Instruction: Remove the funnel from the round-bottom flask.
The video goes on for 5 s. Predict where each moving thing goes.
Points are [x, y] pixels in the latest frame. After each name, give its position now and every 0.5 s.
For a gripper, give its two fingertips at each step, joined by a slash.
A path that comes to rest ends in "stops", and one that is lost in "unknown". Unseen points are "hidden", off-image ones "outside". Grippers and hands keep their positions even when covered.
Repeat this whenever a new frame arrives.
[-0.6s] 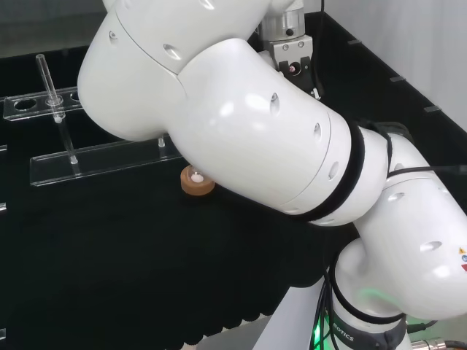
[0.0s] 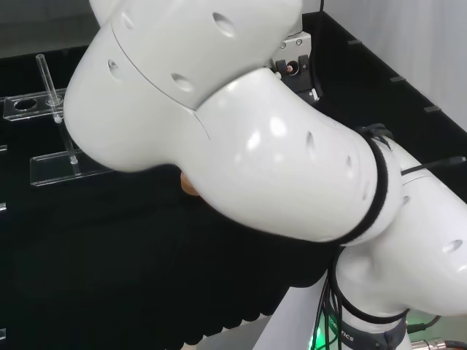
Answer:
robot gripper: [283, 133]/[317, 125] [260, 130]/[294, 122] [237, 127]/[271, 120] [215, 124]/[248, 117] [193, 122]/[226, 114] [179, 126]/[212, 118] [173, 130]/[207, 123] [172, 133]/[203, 126] [180, 131]/[193, 128] [179, 125]/[192, 122] [176, 116]/[189, 113]

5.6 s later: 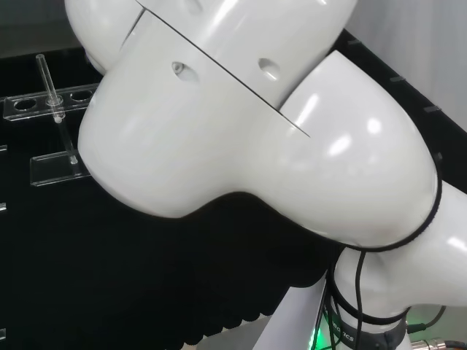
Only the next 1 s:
robot gripper: [173, 105]/[186, 102] [174, 99]/[187, 96] [174, 95]/[188, 92]

